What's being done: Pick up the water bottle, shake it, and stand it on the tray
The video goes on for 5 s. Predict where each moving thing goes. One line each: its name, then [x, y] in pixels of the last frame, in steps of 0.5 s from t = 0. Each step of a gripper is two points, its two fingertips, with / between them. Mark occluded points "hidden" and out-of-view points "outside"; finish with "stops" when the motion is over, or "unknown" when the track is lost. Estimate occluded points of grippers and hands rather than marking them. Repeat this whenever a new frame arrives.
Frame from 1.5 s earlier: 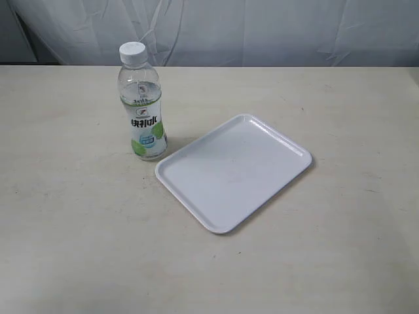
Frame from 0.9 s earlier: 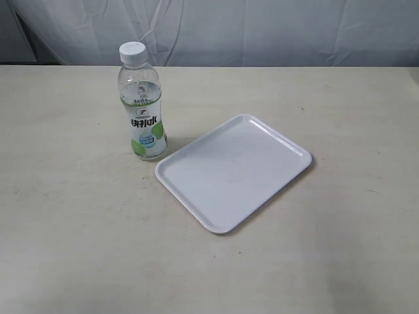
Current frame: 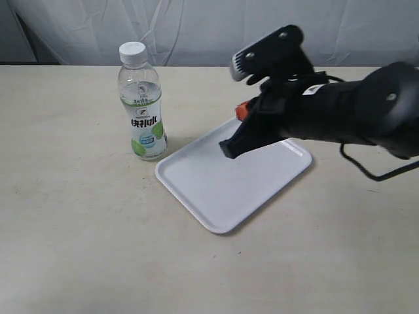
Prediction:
robot's right gripper: [242, 113]/[242, 113] [169, 139]/[211, 110] [156, 132]/[192, 108] [131, 134]/[169, 110] [127, 139]/[164, 116] [128, 130]/[166, 109] [124, 129]/[164, 110] [119, 130]/[158, 113] [120, 133]/[159, 116] [121, 133]/[162, 118] [123, 120]/[176, 102]

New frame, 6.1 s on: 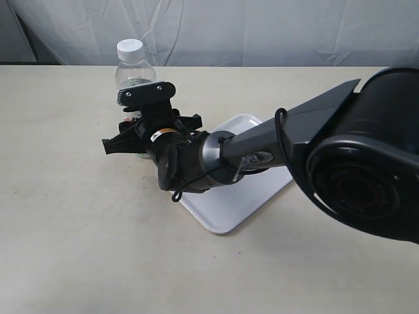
clear water bottle with white cap: [140, 103] [134, 103] [123, 101] [193, 79] [228, 63] [240, 50] [253, 49] [266, 90] [265, 74] [262, 40] [238, 40]
robot's right gripper: [127, 124]/[157, 114] [122, 124]/[153, 115] [114, 123]/[145, 111] [177, 90]/[212, 79] [230, 92]/[269, 86] [229, 96]/[267, 83] [227, 108]/[266, 98] [250, 90]/[293, 83] [209, 132]/[247, 117] [239, 70]/[284, 63] [220, 57]/[265, 42]

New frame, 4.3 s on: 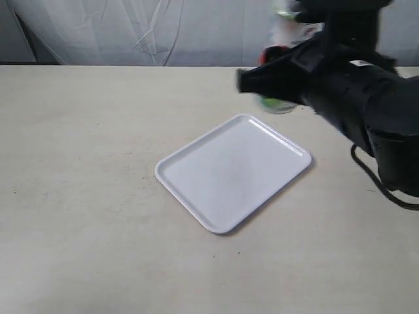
clear water bottle with white cap: [288, 31] [224, 52] [259, 21] [259, 43] [258, 65] [250, 88] [232, 113] [236, 111] [233, 112] stops
robot's right gripper: [251, 64]/[295, 56] [209, 77]/[252, 63] [231, 49]/[278, 38] outside [243, 94]/[281, 85] [237, 134]/[263, 121] [220, 140]/[242, 122] [220, 152]/[247, 133] [234, 161]/[261, 139] [267, 151]/[298, 139] [345, 160]/[345, 160]

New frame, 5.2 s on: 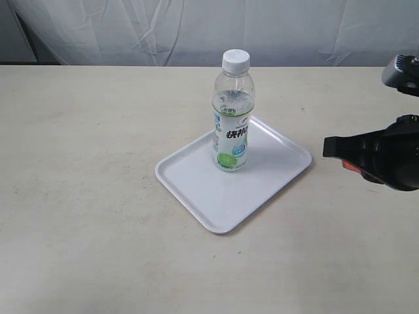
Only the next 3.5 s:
robot's right gripper: [349, 158]/[349, 158] [385, 114]/[386, 114] outside outside outside stops

